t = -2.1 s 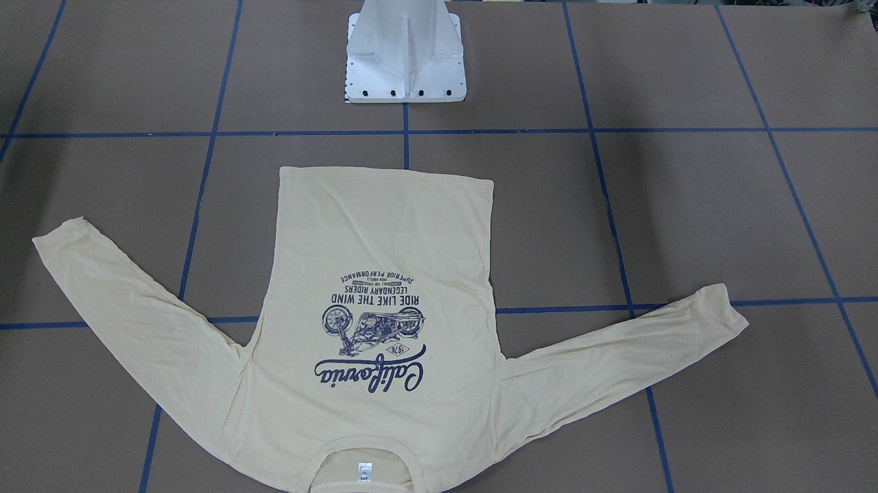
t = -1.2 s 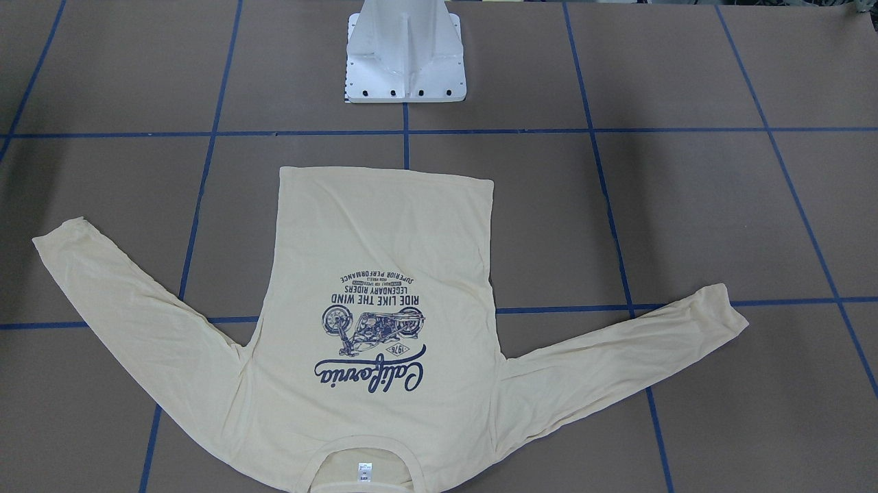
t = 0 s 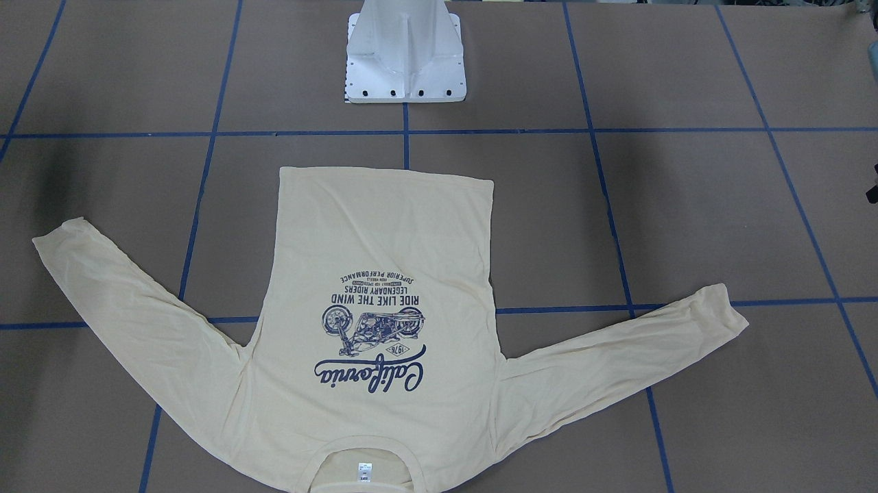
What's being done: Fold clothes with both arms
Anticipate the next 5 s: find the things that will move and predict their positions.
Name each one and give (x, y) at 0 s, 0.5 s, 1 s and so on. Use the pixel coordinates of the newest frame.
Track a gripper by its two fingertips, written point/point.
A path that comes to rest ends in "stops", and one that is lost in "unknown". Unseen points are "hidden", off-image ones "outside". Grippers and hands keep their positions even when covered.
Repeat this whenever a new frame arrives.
robot's left gripper: outside/(869, 200) outside/(864, 196) outside/(860, 195) outside/(858, 193) outside/(857, 192) outside/(857, 191) outside/(855, 188) stops
robot's right gripper: outside (39, 237)/outside (70, 238)/(18, 249) (74, 234)/(24, 244) (73, 237)/(29, 246) (70, 240)/(36, 246) (67, 239)/(38, 245) (66, 240)/(38, 245) (55, 244)/(54, 244) (60, 245)/(59, 245) (113, 267)/(111, 268)

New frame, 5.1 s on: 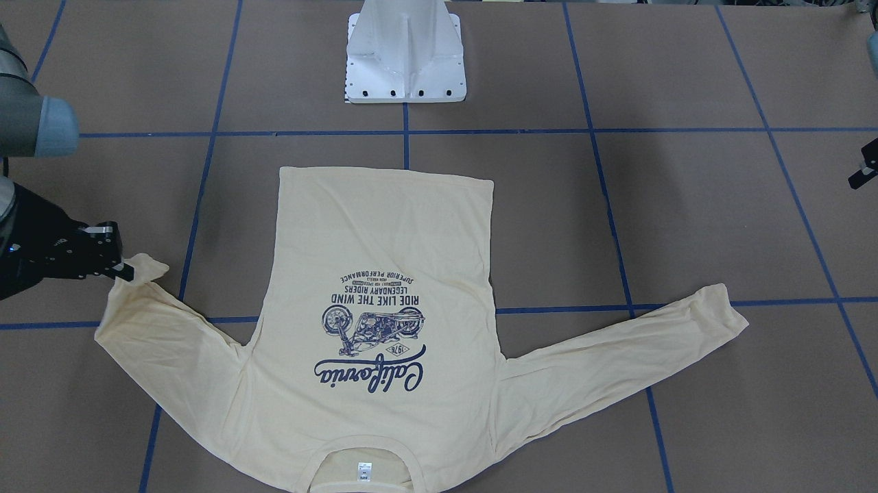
cream long-sleeve printed shirt: (379, 344) (386, 345) (393, 347) (398, 347) (401, 348) stops
robot's left gripper: outside/(851, 186) outside/(852, 186) outside/(855, 186) outside/(855, 186) outside/(855, 189) outside/(855, 190) outside/(855, 191) outside/(856, 191) outside/(853, 203) (837, 243)/(787, 240) (778, 281)/(732, 285)
robot's right gripper: (129, 275)/(127, 276) (219, 303)/(217, 304) (326, 317)/(323, 318) (398, 319)/(396, 320) (420, 326)/(418, 327) (456, 343)/(454, 344) (481, 355)/(478, 357) (517, 366)/(474, 375) (517, 358)/(456, 366) (422, 342)/(359, 343) (320, 311)/(256, 311)

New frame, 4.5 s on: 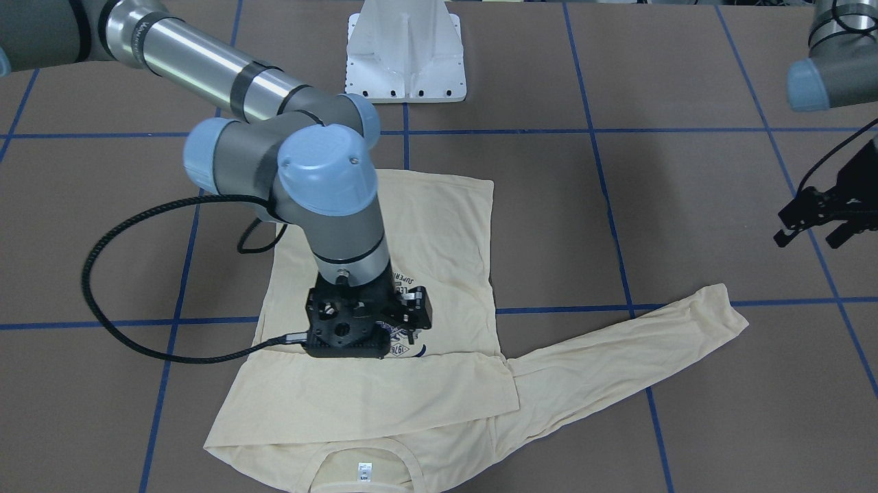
robot's left gripper: (829, 245)/(780, 243) (778, 285)/(732, 290) (776, 313)/(732, 318) (756, 315)/(715, 319) (750, 315)/(713, 317) (750, 314)/(716, 315) (748, 316)/(716, 317) (743, 317)/(718, 318) (738, 318)/(723, 318) (729, 319)/(728, 319) (710, 302)/(709, 302)
robot's right gripper: (413, 340)/(351, 341) (314, 308)/(250, 309) (284, 295)/(220, 296) (282, 296)/(217, 298) (282, 296)/(218, 298) (282, 296)/(217, 298) (281, 297)/(217, 299) (281, 297)/(217, 299) (281, 297)/(217, 299) (279, 298)/(215, 300) (271, 300)/(206, 301)

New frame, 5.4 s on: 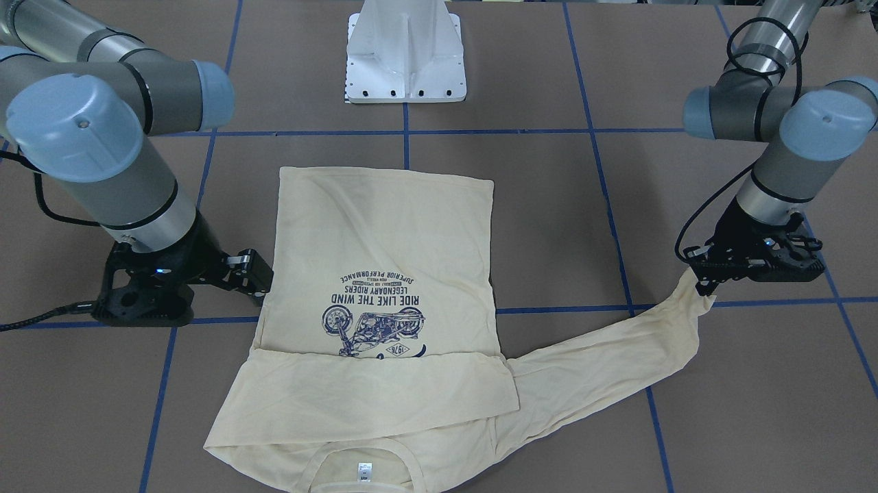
cream long-sleeve printed shirt: (405, 348) (397, 347) (389, 346) (382, 345) stops
robot's left gripper: (690, 285)/(689, 285) (635, 274)/(635, 274) (520, 269)/(519, 269) (421, 266)/(420, 266) (387, 289)/(386, 289) (361, 320)/(360, 320) (326, 309)/(325, 309) (324, 321)/(323, 321) (301, 305)/(300, 305) (293, 298)/(292, 298) (295, 288)/(270, 283)
robot's right gripper: (225, 302)/(161, 302) (137, 271)/(70, 271) (109, 253)/(40, 253) (112, 253)/(43, 254) (113, 254)/(44, 255) (113, 256)/(45, 257) (115, 258)/(48, 259) (117, 262)/(49, 262) (120, 268)/(53, 268) (123, 276)/(56, 277) (126, 276)/(58, 278)

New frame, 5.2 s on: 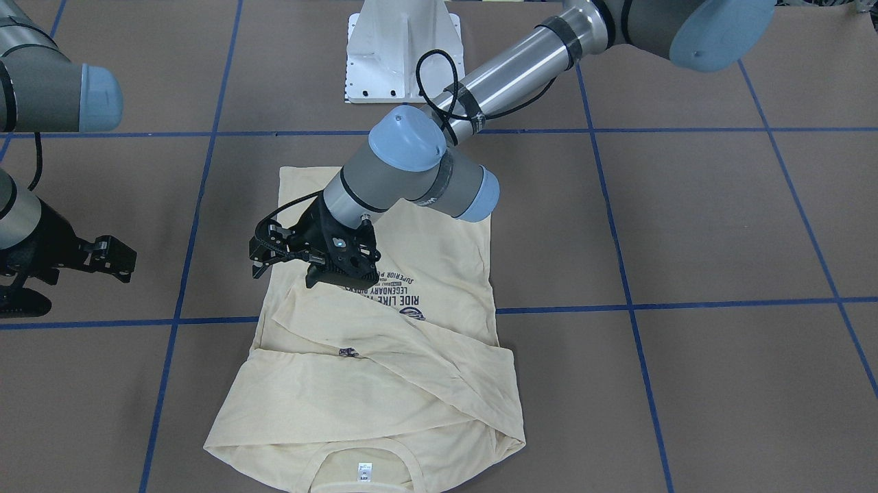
robot's left gripper: (302, 284)/(261, 276) (338, 276)/(287, 266) (415, 244)/(367, 239) (462, 217)/(413, 210) (467, 217)/(417, 209) (471, 219)/(421, 211) (471, 220)/(422, 211) (476, 219)/(426, 211) (490, 201)/(445, 197) (493, 181)/(451, 182) (499, 182)/(461, 185)
robot's right gripper: (127, 276)/(60, 278) (146, 267)/(82, 269) (222, 232)/(169, 235) (282, 199)/(238, 203) (310, 179)/(268, 181) (311, 176)/(273, 177) (300, 179)/(285, 179) (296, 172)/(295, 172) stops

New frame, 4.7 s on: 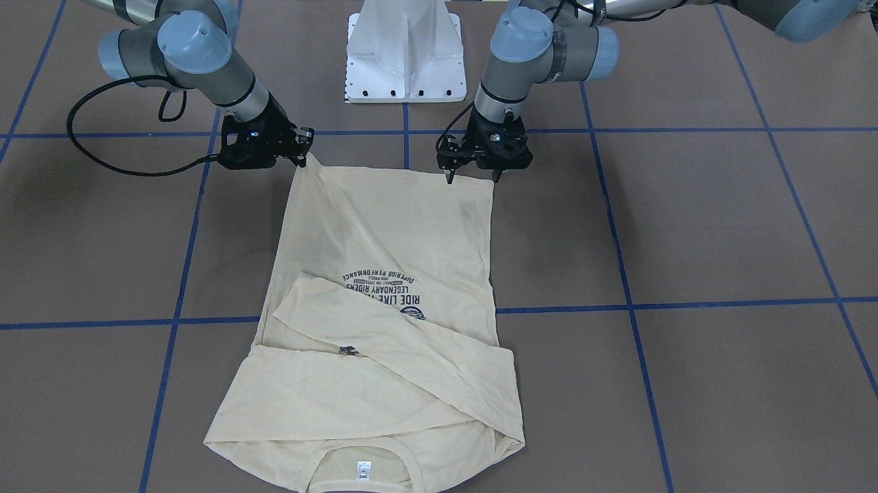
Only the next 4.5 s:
cream long-sleeve printed shirt: (376, 342) (376, 342) (376, 341) (376, 341) (376, 340) (376, 340) (374, 322) (372, 286) (370, 268) (369, 263)
robot's left gripper: (495, 180)/(455, 182) (502, 183)/(464, 186) (503, 184)/(468, 187) (501, 185)/(471, 188) (489, 188)/(480, 188) (483, 181)/(482, 181) (482, 156)/(481, 156) (479, 129)/(478, 129) (477, 102)/(476, 102) (485, 123)/(483, 123)
robot's right gripper: (302, 166)/(301, 166) (299, 170)/(298, 170) (297, 171)/(296, 171) (296, 172)/(295, 172) (295, 173)/(294, 173) (294, 173)/(293, 173) (287, 161)/(287, 161) (284, 127)/(283, 127) (276, 99)/(275, 99) (278, 115)/(277, 115)

